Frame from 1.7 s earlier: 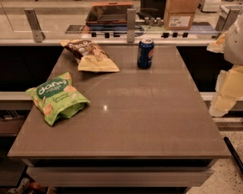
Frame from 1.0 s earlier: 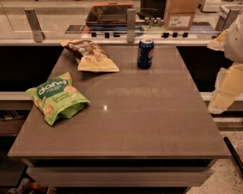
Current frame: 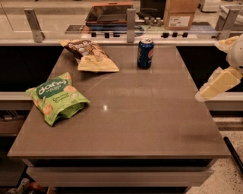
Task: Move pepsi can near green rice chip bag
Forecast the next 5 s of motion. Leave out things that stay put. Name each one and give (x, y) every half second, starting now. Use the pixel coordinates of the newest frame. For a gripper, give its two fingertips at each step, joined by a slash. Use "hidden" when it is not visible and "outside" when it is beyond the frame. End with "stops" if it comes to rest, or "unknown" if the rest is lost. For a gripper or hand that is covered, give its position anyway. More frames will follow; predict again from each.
robot gripper: (198, 98)/(216, 44) (190, 82)/(216, 33) (183, 70)/(212, 27) (178, 62)/(208, 24) (170, 62)/(199, 26) (160, 61)/(188, 29) (151, 59)/(178, 31) (143, 58)/(169, 34) (138, 58)/(161, 36) (137, 54)/(152, 40) (137, 52)/(148, 42)

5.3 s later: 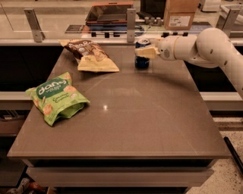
blue pepsi can: (142, 54) (141, 54) (140, 53) (139, 52) (135, 56) (127, 62) (115, 72) (106, 78) (101, 81) (99, 84) (98, 84)
robot gripper: (136, 52)/(147, 42) (135, 52)/(145, 42) (134, 51)/(144, 41) (133, 50)/(144, 40) (128, 54)/(138, 43) (119, 61)/(129, 49) (107, 72)/(117, 58) (96, 77)/(107, 63) (91, 81)/(102, 66) (89, 83)/(100, 68) (88, 83)/(99, 68)

